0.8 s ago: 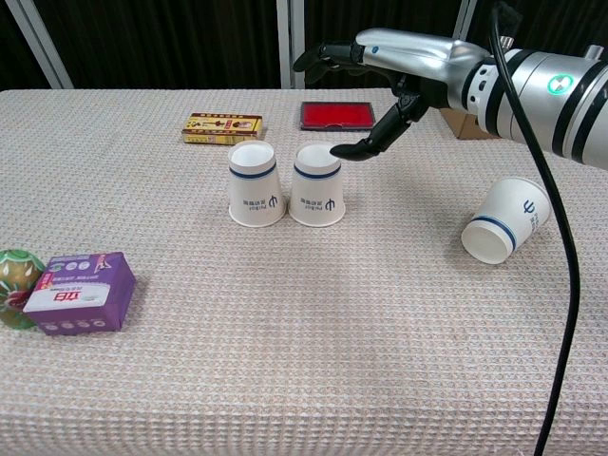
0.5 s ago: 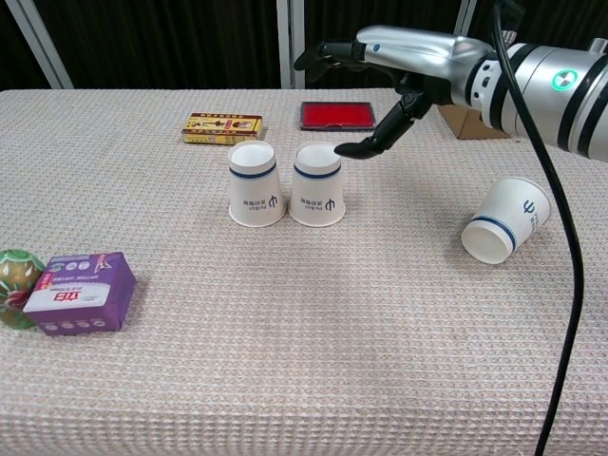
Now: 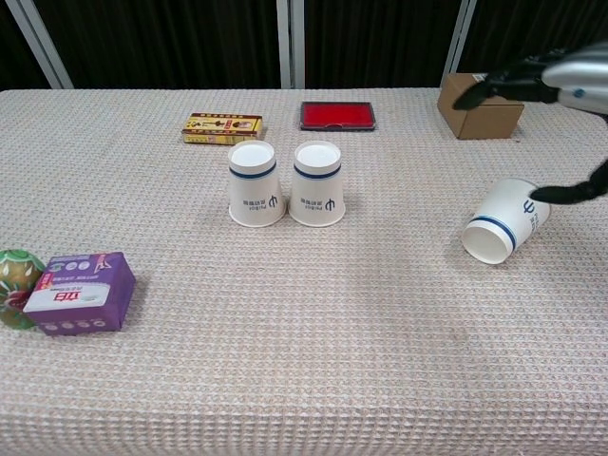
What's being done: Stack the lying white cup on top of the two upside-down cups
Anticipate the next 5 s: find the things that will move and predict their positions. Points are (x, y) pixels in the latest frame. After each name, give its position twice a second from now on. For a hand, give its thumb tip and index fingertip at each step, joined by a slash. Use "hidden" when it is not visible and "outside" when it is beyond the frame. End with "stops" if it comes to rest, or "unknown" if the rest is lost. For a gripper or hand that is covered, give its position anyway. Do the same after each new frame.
white paper cup with blue stripe: (505, 219) (505, 219) (505, 219) (501, 217) (444, 143) (353, 91) (292, 94) (278, 108) (277, 117) (283, 120) (283, 120)
silver and black robot hand: (530, 195)/(454, 106) (592, 250)/(491, 183) (548, 256)/(461, 209) (512, 246)/(464, 211) (452, 160)/(430, 104) (358, 92)/(356, 47) (290, 90)/(296, 54) (272, 107)/(279, 67) (272, 117)/(277, 75) (275, 120)/(275, 71) (317, 82)/(329, 4)

